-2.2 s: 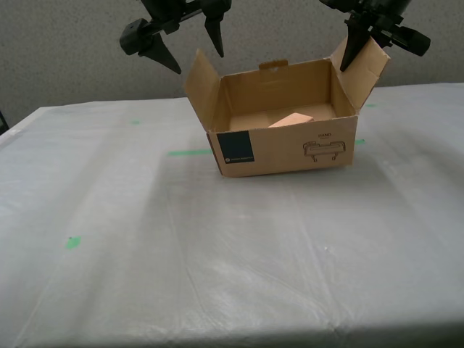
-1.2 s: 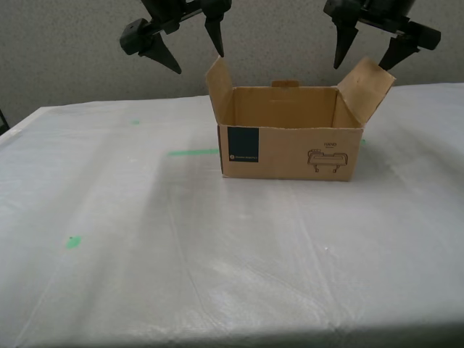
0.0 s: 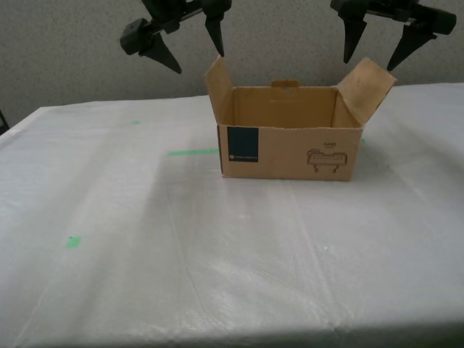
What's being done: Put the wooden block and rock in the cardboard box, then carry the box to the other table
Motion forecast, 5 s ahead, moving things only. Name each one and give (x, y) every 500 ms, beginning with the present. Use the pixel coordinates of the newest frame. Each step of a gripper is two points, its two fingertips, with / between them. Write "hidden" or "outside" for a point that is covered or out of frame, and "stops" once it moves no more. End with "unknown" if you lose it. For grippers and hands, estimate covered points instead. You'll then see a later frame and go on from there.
left gripper: (181, 73)/(223, 57) outside outside outside (138, 38)/(195, 28) stops
right gripper: (345, 62)/(389, 70) outside outside outside (427, 13)/(463, 17) (427, 17)/(463, 21) stops

